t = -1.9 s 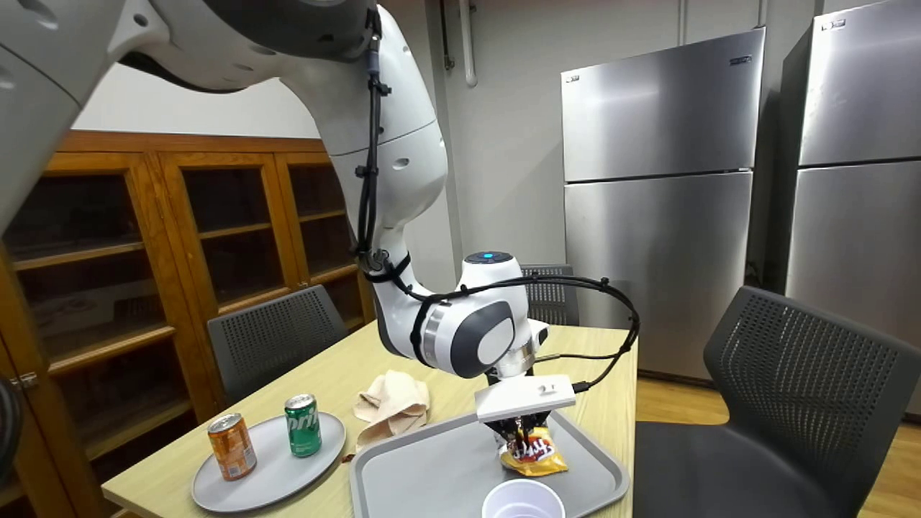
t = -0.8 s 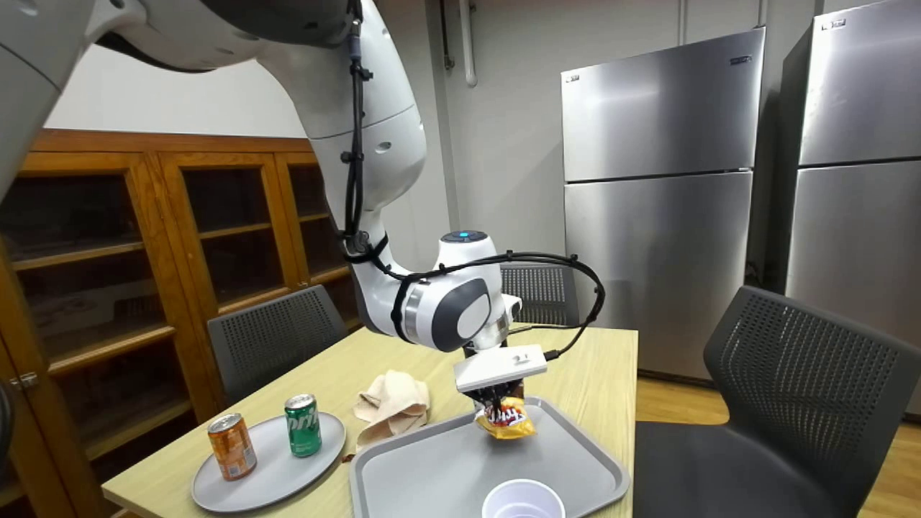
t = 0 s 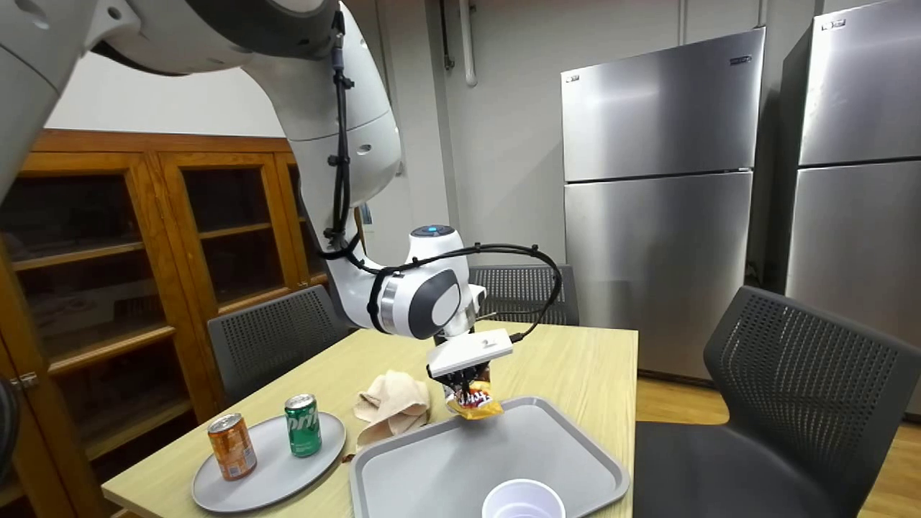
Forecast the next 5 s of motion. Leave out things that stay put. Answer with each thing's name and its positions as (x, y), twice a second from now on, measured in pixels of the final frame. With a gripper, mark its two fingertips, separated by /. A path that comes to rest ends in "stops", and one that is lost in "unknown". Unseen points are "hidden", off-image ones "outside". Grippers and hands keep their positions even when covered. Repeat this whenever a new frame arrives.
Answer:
gripper: (467, 394)/(467, 394) (450, 384)/(449, 384) (446, 386)/(446, 386) (448, 391)/(448, 391) (454, 388)/(442, 393) (467, 377)/(435, 392) (464, 380)/(426, 397) (457, 388)/(416, 405) (455, 390)/(414, 407) (461, 381)/(418, 392) (457, 386)/(413, 393)

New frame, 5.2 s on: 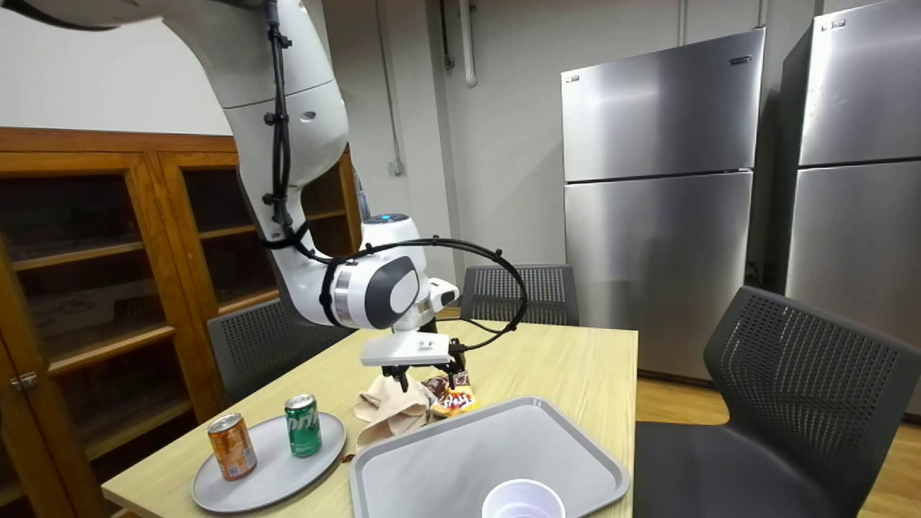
gripper: (452, 385)/(408, 390) (430, 375)/(388, 377) (402, 372)/(361, 374) (380, 368)/(340, 371) (363, 368)/(323, 370) (333, 374)/(292, 377) (320, 381)/(278, 383) (323, 389)/(282, 391) (325, 404)/(283, 405) (325, 412)/(284, 413) (320, 415)/(292, 416)

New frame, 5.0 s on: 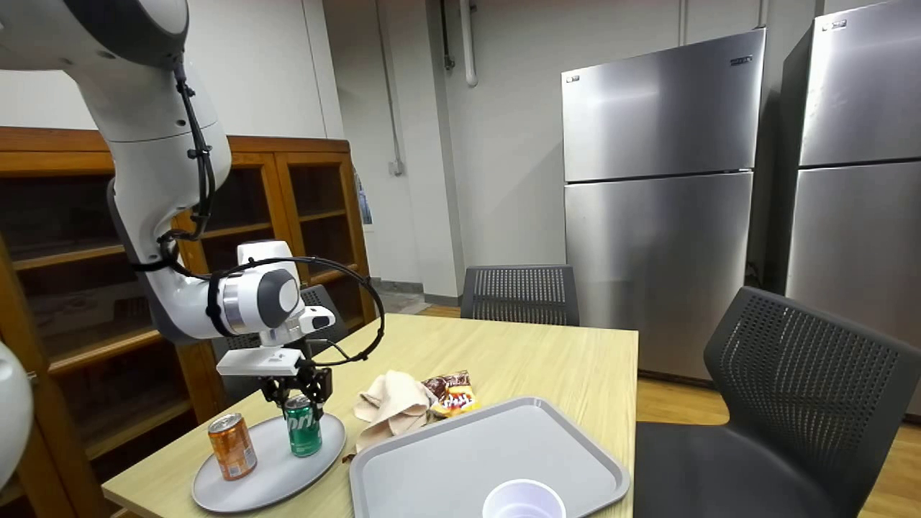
green Sprite can: (304, 426) (305, 422) (316, 408) (340, 396) (368, 398) (396, 400) (419, 407) (438, 418) (457, 429) (458, 436) (458, 442)
gripper: (320, 415)/(292, 416) (320, 414)/(292, 415) (330, 398)/(303, 399) (354, 384)/(328, 384) (379, 382)/(353, 382) (410, 388)/(384, 386) (440, 399)/(414, 394) (467, 411)/(441, 405) (476, 424)/(449, 416) (475, 429)/(448, 420) (474, 437)/(447, 427)

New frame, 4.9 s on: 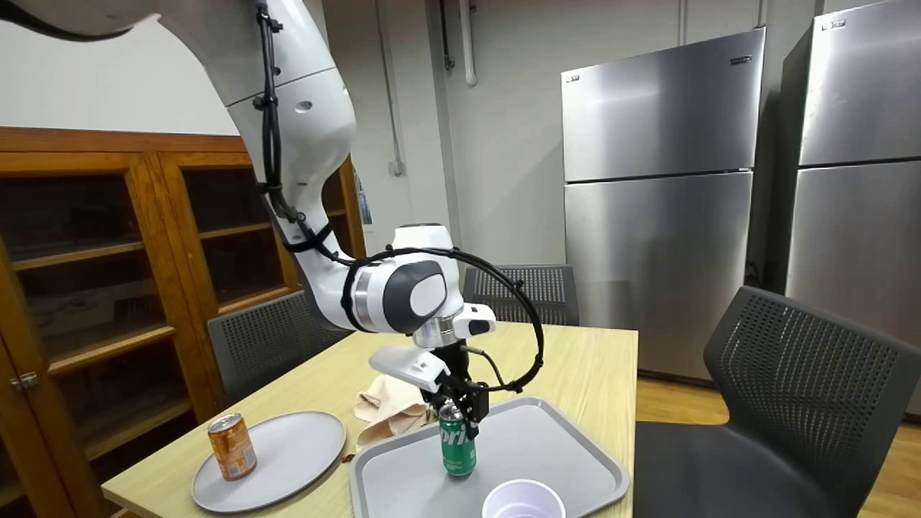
gripper: (474, 435)/(447, 426) (479, 433)/(442, 421) (482, 408)/(441, 398) (473, 391)/(430, 383) (434, 389)/(391, 386) (388, 388)/(345, 388) (352, 386)/(307, 388) (318, 380)/(271, 384) (285, 386)/(234, 393) (263, 395)/(210, 404) (254, 404)/(201, 415)

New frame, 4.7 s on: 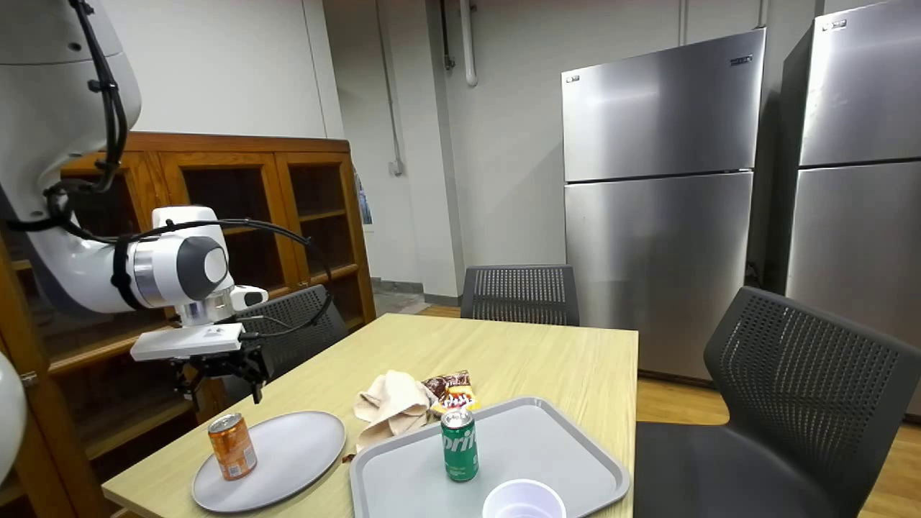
gripper: (259, 398)/(205, 408) (255, 407)/(201, 418) (257, 416)/(205, 427) (262, 425)/(210, 437) (263, 429)/(211, 440) (263, 429)/(211, 441) (259, 432)/(206, 444) (257, 431)/(205, 444) (247, 437)/(209, 446) (243, 439)/(207, 448) (250, 423)/(214, 432)

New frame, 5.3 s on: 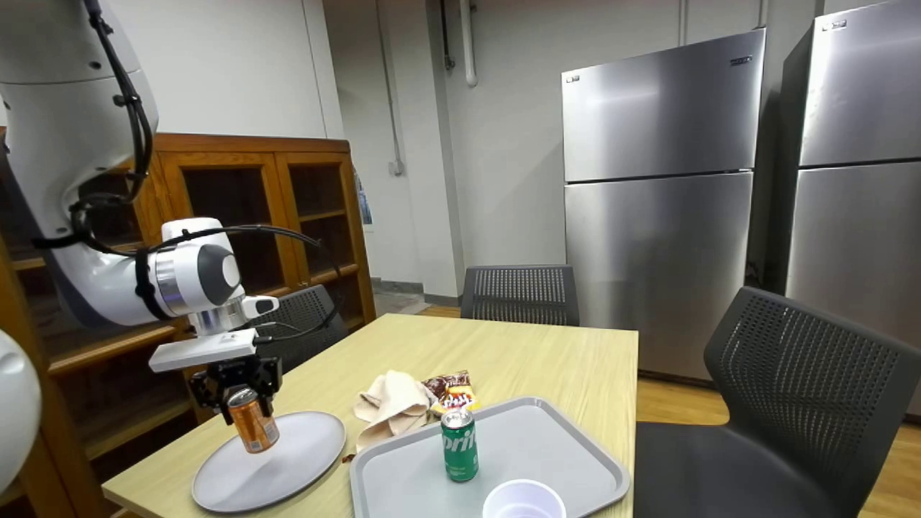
orange soda can: (253, 422) (288, 432) (326, 440) (363, 448) (385, 459) (399, 471) (402, 486) (404, 490) stops
gripper: (269, 412)/(235, 421) (302, 422)/(268, 429) (341, 437)/(308, 440) (378, 441)/(345, 442) (405, 450)/(372, 448) (414, 470)/(380, 466) (417, 485)/(383, 477) (420, 490)/(385, 482) (421, 491)/(386, 483) (420, 496)/(385, 488) (429, 479)/(377, 470)

